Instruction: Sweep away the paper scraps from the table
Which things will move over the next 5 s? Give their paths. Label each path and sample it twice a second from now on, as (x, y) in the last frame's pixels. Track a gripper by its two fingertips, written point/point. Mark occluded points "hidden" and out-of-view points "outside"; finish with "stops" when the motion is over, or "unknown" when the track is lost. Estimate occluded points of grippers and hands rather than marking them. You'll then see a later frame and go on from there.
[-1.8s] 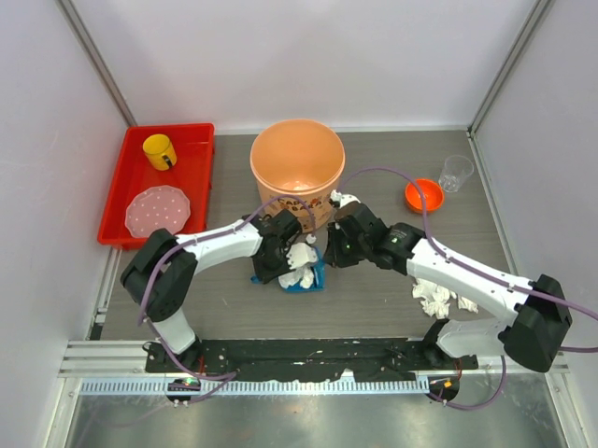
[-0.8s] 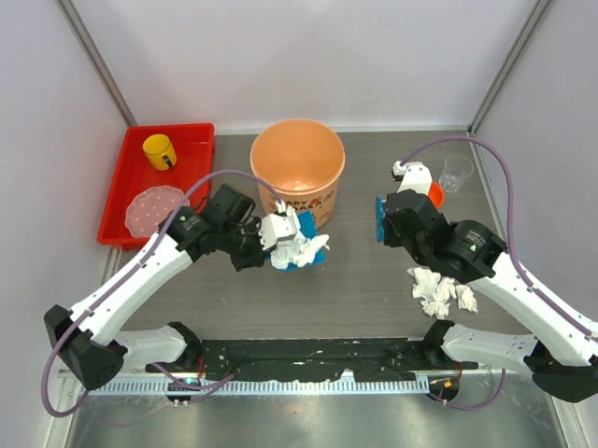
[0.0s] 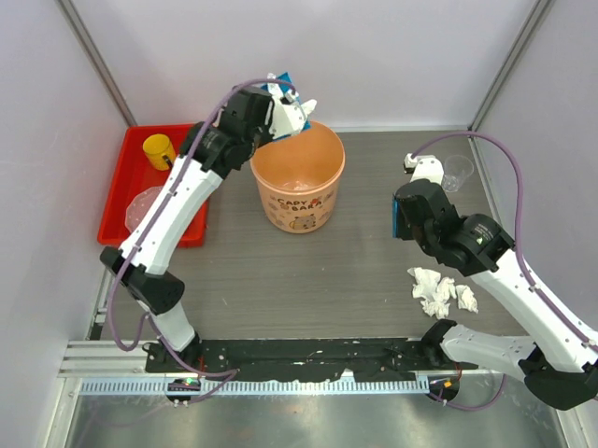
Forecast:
blue dustpan: (283, 106) (281, 114) (274, 166) (260, 244) (246, 255) (250, 278) (235, 294) (246, 297) (258, 292) (264, 283) (241, 242)
blue hand brush: (399, 217) hidden hidden (410, 273) (333, 267) (308, 246) (337, 264) (307, 284) (293, 269) (304, 241) (326, 231)
large white paper scrap: (431, 285) (431, 285) (431, 285) (420, 288) (347, 286) (299, 293) (296, 294) (285, 297) (275, 294) (272, 282) (245, 239)
robot's left gripper: (239, 128)/(241, 132) (255, 129)/(254, 132) (237, 113)/(238, 117) (222, 254)/(224, 257) (214, 266)/(215, 269) (220, 286)/(221, 289) (202, 293)/(202, 296) (216, 296)/(216, 299) (227, 301)/(228, 304) (241, 301)/(242, 304) (220, 272)/(222, 275)
robot's right gripper: (401, 217)/(404, 217) (420, 204)/(423, 204) (453, 237)/(456, 236) (402, 268)/(403, 266) (331, 264)/(333, 262) (307, 244)/(309, 242) (345, 265)/(348, 264) (308, 283)/(310, 282) (293, 274)/(295, 274) (304, 235)/(307, 235) (336, 232)/(339, 231)

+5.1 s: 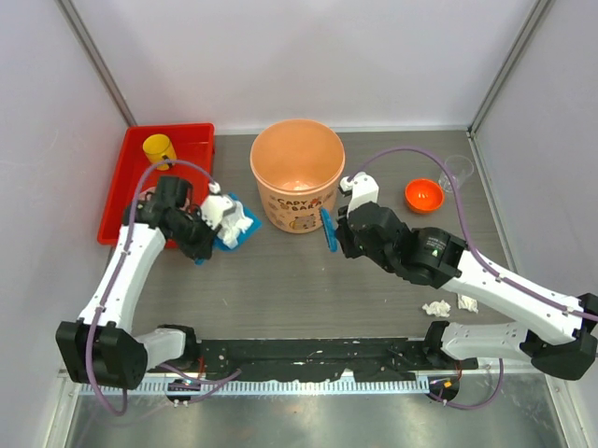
blue dustpan: (231, 227) (224, 121) (285, 127) (292, 123) (240, 141) (233, 147) (229, 148) (229, 166) (223, 244) (222, 254) (227, 247)
blue hand brush: (333, 231) (373, 220) (400, 217) hidden hidden (423, 280) (390, 256) (427, 243) (459, 257) (442, 303) (349, 257)
large white paper scrap: (234, 223) (225, 128) (300, 184) (305, 182) (303, 182) stops
small white paper scrap: (436, 308) (436, 308) (436, 308) (436, 308) (436, 308) (433, 309) (430, 310) (430, 310) (430, 310) (427, 324) (352, 327)
small white paper scrap: (466, 298) (466, 298) (466, 298) (466, 298) (466, 298) (420, 288) (370, 273) (364, 275) (364, 275) (364, 275) (359, 254)
robot's left gripper: (208, 253)/(210, 255) (195, 159)/(198, 161) (254, 132)/(254, 136) (257, 121)/(256, 124) (204, 158)/(206, 161) (203, 171)/(205, 174) (197, 171)/(199, 174) (197, 186)/(199, 189) (182, 252)/(184, 255) (187, 255)/(188, 259) (190, 250)/(192, 253)
robot's right gripper: (338, 233)/(341, 232) (375, 222)/(377, 222) (403, 217)/(405, 216) (453, 216)/(456, 215) (464, 279)/(466, 277) (410, 269)/(412, 267) (367, 252)/(369, 251) (427, 235)/(430, 236) (465, 244)/(468, 245) (441, 295)/(443, 296) (351, 250)/(353, 251)

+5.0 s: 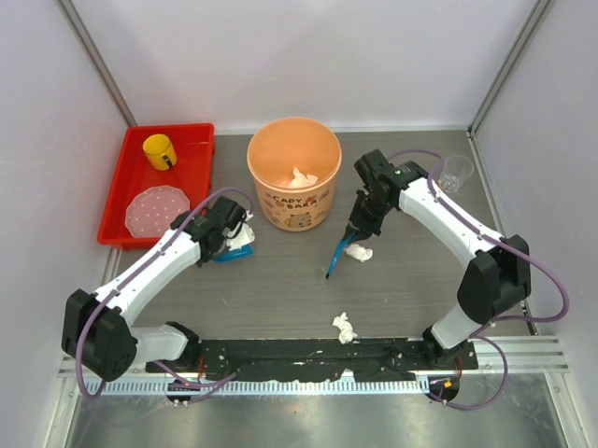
blue dustpan: (227, 246) (234, 262) (235, 270) (236, 276) (243, 278) (261, 284) (276, 291) (278, 291) (276, 287) stops
blue hand brush: (340, 252) (326, 277) (348, 325) (360, 309) hidden (369, 228) (342, 246) (313, 274) (319, 253) (347, 282) (309, 278)
small white paper scrap: (345, 328) (345, 328) (341, 320) (335, 300) (327, 277) (327, 277) (327, 277) (308, 296) (310, 289) (308, 289) (282, 288)
small white paper scrap: (359, 252) (358, 249) hidden hidden hidden (351, 250) (333, 259) (303, 269) (301, 265) (308, 267) (309, 265)
robot's left gripper: (190, 250)/(192, 253) (201, 268)/(202, 271) (201, 277)/(202, 280) (204, 283)/(205, 286) (210, 285)/(211, 287) (230, 292)/(230, 295) (247, 295)/(247, 298) (249, 297)/(249, 300) (247, 293)/(247, 296) stops
robot's right gripper: (347, 241)/(349, 242) (334, 262)/(336, 261) (357, 328)/(356, 325) (357, 285)/(357, 282) (344, 253)/(345, 250) (387, 224)/(389, 223) (346, 242)/(349, 241) (315, 269)/(318, 269) (323, 239)/(326, 240) (356, 286)/(358, 286) (312, 271)/(314, 271)

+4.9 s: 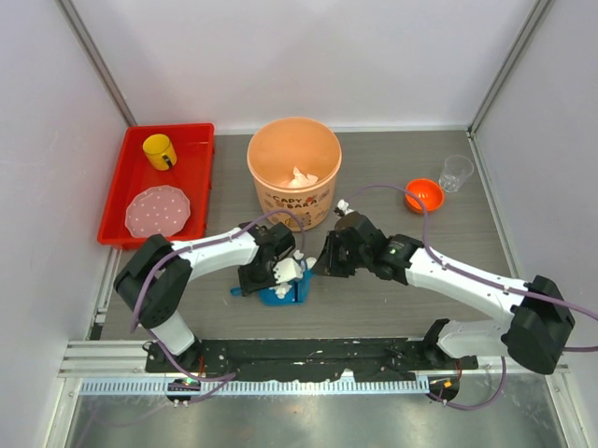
blue dustpan: (276, 286) (275, 280) (275, 278) (276, 266) (253, 247) (216, 169) (256, 119) (284, 112) (239, 117) (225, 267) (230, 284)
blue hand brush: (308, 280) (312, 264) (318, 252) (307, 243) (326, 227) (339, 223) (347, 227) (348, 229) (331, 233) (305, 231) (308, 232)
small white paper scrap: (282, 288) (278, 282) (278, 280) (273, 272) (249, 258) (211, 184) hidden hidden hidden hidden hidden
small white paper scrap: (308, 264) (311, 268) (307, 267) (290, 251) (255, 241) (211, 169) hidden (316, 180) stops
robot's left gripper: (245, 291)/(246, 294) (244, 287)/(245, 290) (244, 284)/(245, 287) (245, 278)/(246, 280) (234, 267)/(235, 270) (187, 215)/(189, 217) (229, 126)/(231, 129) (249, 114)/(248, 117) (141, 154)/(144, 157) (194, 298)/(196, 300) (200, 299)/(202, 301)
robot's right gripper: (313, 272)/(315, 272) (326, 253)/(328, 253) (336, 247)/(339, 246) (307, 246)/(309, 246) (335, 221)/(338, 220) (346, 223)/(349, 222) (354, 228)/(357, 227) (355, 229)/(358, 228) (342, 234)/(345, 233) (319, 232)/(321, 230) (321, 232)/(323, 230)

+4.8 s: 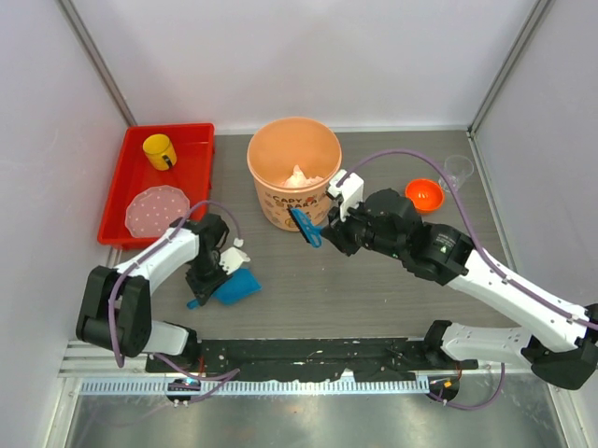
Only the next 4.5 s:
blue hand brush: (310, 229) (303, 238) (260, 283) (259, 284) (260, 286) stops
robot's left gripper: (201, 301)/(203, 303) (193, 282)/(210, 307) (149, 231)/(185, 244) (152, 234)/(188, 245) (154, 234)/(189, 245) (163, 227)/(198, 235) (170, 222)/(203, 220) (182, 220)/(214, 219) stops
robot's right gripper: (322, 231)/(324, 229) (311, 242)/(313, 239) (265, 291)/(266, 288) (258, 300)/(258, 281) (259, 311)/(262, 278) (334, 230)/(364, 212) (403, 214)/(436, 221) (413, 224)/(444, 233) (411, 215)/(443, 223) (413, 213)/(444, 221)

